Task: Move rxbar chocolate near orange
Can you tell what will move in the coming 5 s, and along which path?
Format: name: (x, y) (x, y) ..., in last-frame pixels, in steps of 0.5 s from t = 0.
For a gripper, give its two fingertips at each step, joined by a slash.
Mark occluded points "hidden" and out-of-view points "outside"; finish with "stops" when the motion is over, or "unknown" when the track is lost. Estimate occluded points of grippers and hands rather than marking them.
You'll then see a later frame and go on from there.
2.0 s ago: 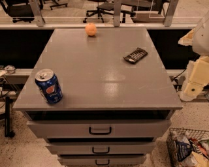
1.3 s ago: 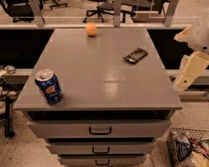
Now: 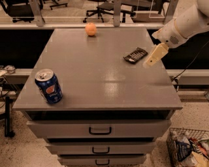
black RXBAR chocolate bar: (136, 55) (136, 55) (136, 55) (136, 55) (136, 55) (135, 56) (134, 56) (134, 54) (133, 50) (132, 50) (129, 50)
robot gripper with pale yellow fingers: (146, 66)/(153, 36) (141, 66)/(150, 37) (135, 66)/(147, 39) (131, 66)/(145, 42) (128, 65)/(143, 45) (126, 64)/(140, 47) (126, 61)/(136, 49) (129, 56)/(134, 48) (136, 42)/(135, 39) (135, 43)/(134, 39) (132, 43)/(131, 40)

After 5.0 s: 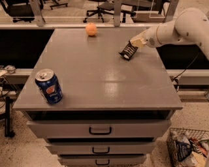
black RXBAR chocolate bar: (129, 50) (124, 46) (118, 43) (111, 40) (107, 38) (105, 37) stops
robot gripper with pale yellow fingers: (132, 43)/(131, 40) (127, 41)/(126, 38) (121, 37)/(120, 34) (115, 35)/(114, 32) (110, 34)/(109, 31) (108, 33)/(107, 30) (106, 32)/(106, 29) (106, 32)/(106, 30) (103, 32)/(106, 30) (98, 34)/(108, 28) (103, 31)/(114, 24)

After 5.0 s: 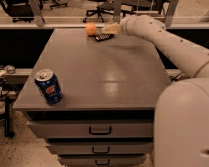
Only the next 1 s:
robot gripper with pale yellow fingers: (103, 31)/(114, 24) (119, 29)/(132, 22) (130, 29)/(145, 20)

